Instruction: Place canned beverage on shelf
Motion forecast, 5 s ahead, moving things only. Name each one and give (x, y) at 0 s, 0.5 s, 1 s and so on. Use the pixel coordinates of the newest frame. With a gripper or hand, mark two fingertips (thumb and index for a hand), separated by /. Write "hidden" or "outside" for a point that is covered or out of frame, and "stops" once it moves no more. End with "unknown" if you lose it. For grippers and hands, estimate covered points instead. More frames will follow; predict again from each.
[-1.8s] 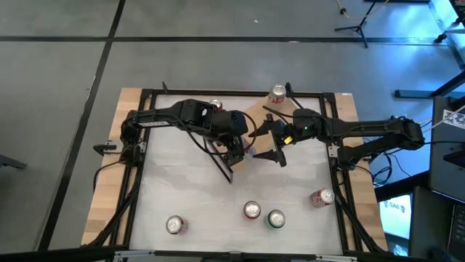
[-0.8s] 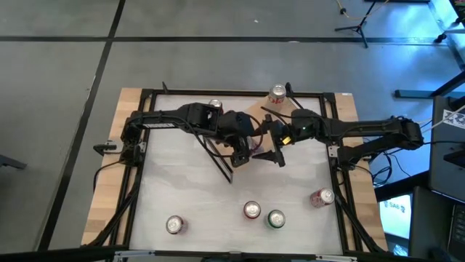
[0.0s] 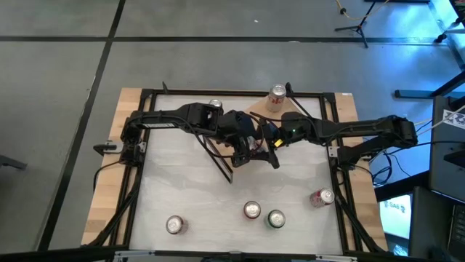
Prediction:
silver Diet Coke can: (255, 146) (256, 146) (271, 133) (285, 125) (291, 119) (295, 114) (294, 111) stops
robot's left gripper: (247, 135)/(251, 150) (248, 134)/(252, 151) (235, 128)/(238, 147) (231, 125)/(233, 144) (247, 136)/(247, 152) (254, 127)/(252, 142) (256, 121)/(255, 136) stops
robot's right gripper: (247, 157)/(244, 143) (249, 157)/(246, 143) (264, 147)/(260, 131) (281, 137)/(279, 121) (284, 125)/(286, 110) (288, 119)/(291, 106) (286, 115)/(292, 103) (283, 115)/(289, 104) stops

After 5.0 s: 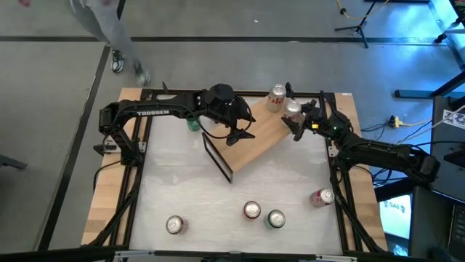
hand on the left: (29, 3)/(27, 7) outside (52, 46)/(52, 52) (43, 60)/(44, 66) (37, 68)/(39, 74) outside outside outside outside outside outside
hand on the right: outside (107, 23)/(112, 27) (127, 35)/(132, 40) (119, 45)/(123, 50) (83, 77)/(90, 82) (37, 156)/(48, 159) outside outside outside outside outside
robot's left gripper: (256, 121)/(255, 136) (256, 121)/(255, 136) (256, 121)/(255, 136) (256, 121)/(255, 136) (256, 121)/(255, 136) (254, 116)/(255, 131) (248, 99)/(252, 112) (228, 80)/(234, 91) (223, 84)/(228, 96) (219, 97)/(223, 108) (218, 99)/(223, 110)
robot's right gripper: (282, 117)/(288, 104) (282, 118)/(289, 104) (282, 117)/(290, 103) (283, 113)/(291, 98) (285, 109)/(292, 93) (287, 102)/(295, 86) (290, 102)/(296, 82) (288, 105)/(292, 86) (285, 112)/(285, 93) (285, 130)/(281, 108) (285, 139)/(279, 117)

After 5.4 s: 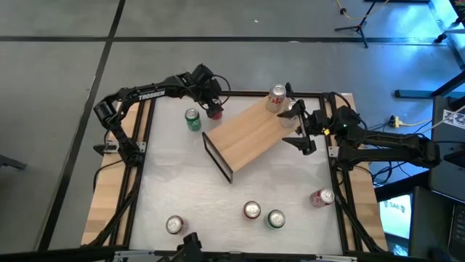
red soda can: (216, 110) (216, 109) (215, 109) (216, 108) (217, 108) (217, 108) (216, 103) (220, 94) (230, 88) (245, 99) (254, 106)
robot's left gripper: (219, 99)/(224, 110) (217, 88)/(223, 99) (215, 94)/(220, 105) (213, 100)/(218, 111) (214, 98)/(220, 109) (215, 99)/(220, 108) (215, 94)/(219, 104) (210, 81)/(215, 92) (223, 76)/(228, 89) (244, 85)/(248, 99) (252, 96)/(256, 109)

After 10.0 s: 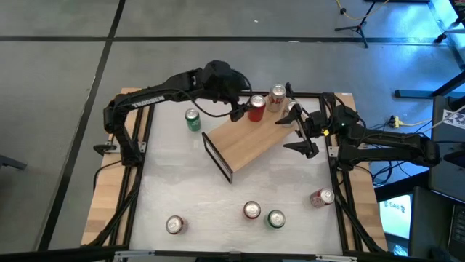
robot's left gripper: (250, 90)/(255, 108) (250, 117)/(248, 139) (231, 130)/(228, 151) (222, 144)/(218, 165) (221, 152)/(215, 173) (221, 153)/(215, 175) (221, 153)/(215, 175) (221, 153)/(215, 175) (221, 153)/(215, 175) stops
robot's right gripper: (284, 145)/(276, 124) (278, 157)/(272, 134) (269, 178)/(263, 153) (259, 199)/(252, 176) (259, 213)/(251, 192) (261, 217)/(253, 195) (262, 213)/(255, 191) (263, 212)/(256, 192) (254, 219)/(248, 197) stops

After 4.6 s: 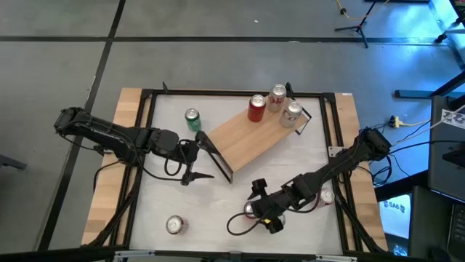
red soda can: (251, 210) (251, 210) (251, 210) (251, 210) (253, 210) (250, 204) (251, 205) (258, 202) (264, 194) (266, 183) (268, 174)
robot's left gripper: (221, 155)/(215, 176) (220, 157)/(214, 178) (220, 157)/(214, 178) (220, 157)/(214, 178) (220, 156)/(214, 178) (220, 156)/(214, 178) (220, 156)/(214, 178) (220, 156)/(214, 178) (223, 152)/(217, 175) (232, 145)/(227, 168) (244, 137)/(243, 159)
robot's right gripper: (255, 221)/(248, 199) (254, 220)/(247, 199) (254, 220)/(247, 200) (253, 218)/(248, 202) (254, 217)/(249, 201) (251, 210)/(246, 194) (254, 211)/(248, 194) (263, 208)/(255, 192) (270, 200)/(262, 183) (276, 192)/(267, 174) (274, 175)/(268, 158)

